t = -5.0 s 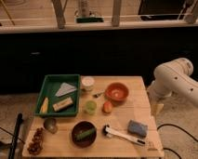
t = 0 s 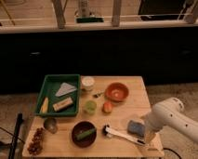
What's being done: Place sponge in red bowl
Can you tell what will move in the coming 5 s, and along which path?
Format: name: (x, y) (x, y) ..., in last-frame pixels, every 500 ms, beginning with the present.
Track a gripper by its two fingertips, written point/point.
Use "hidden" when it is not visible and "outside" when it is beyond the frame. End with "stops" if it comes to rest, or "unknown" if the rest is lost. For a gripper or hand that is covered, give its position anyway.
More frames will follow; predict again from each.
blue sponge: (138, 129) (138, 129) (138, 128) (138, 124) (138, 121) (138, 117) (138, 113) (138, 110) (138, 106) (138, 103) (138, 99)
robot's right gripper: (146, 144)/(142, 121) (142, 140)/(139, 117) (136, 138)/(135, 117) (136, 135)/(135, 121) (137, 129)/(137, 127) (144, 126)/(144, 125) (147, 120)/(147, 119) (143, 114)/(143, 113) (141, 108)/(141, 107) (139, 104)/(139, 102) (137, 100)/(137, 98)

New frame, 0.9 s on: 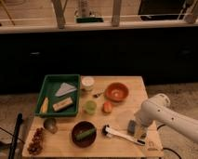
blue sponge: (138, 129) (138, 125) (138, 121) (138, 118) (138, 114) (138, 111) (138, 107) (138, 103) (138, 100) (136, 98) (134, 97)
robot's right gripper: (137, 138)/(136, 117) (136, 136)/(135, 120) (137, 130)/(136, 126) (143, 127)/(143, 126) (146, 122)/(146, 120) (144, 116)/(143, 114) (141, 109)/(141, 107) (140, 106)/(140, 104) (138, 100)/(138, 99) (135, 97)/(134, 96) (131, 94)/(131, 93)

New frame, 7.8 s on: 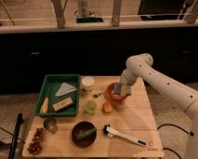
blue sponge: (123, 90) (123, 90) (122, 90) (121, 89) (120, 89) (120, 87) (120, 88) (119, 91) (118, 94) stops
robot's right gripper: (120, 90)/(120, 89) (120, 91)/(120, 90) (121, 91)/(120, 90) (119, 90)/(119, 89) (118, 90)/(118, 89) (119, 94)/(117, 83) (121, 96)/(117, 79) (122, 96)/(118, 79) (122, 96)/(118, 79) (123, 96)/(119, 79) (124, 96)/(119, 79)

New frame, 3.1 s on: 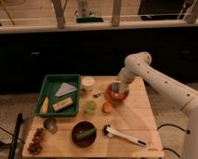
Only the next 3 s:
blue sponge: (120, 88) (119, 91) (118, 94) stops

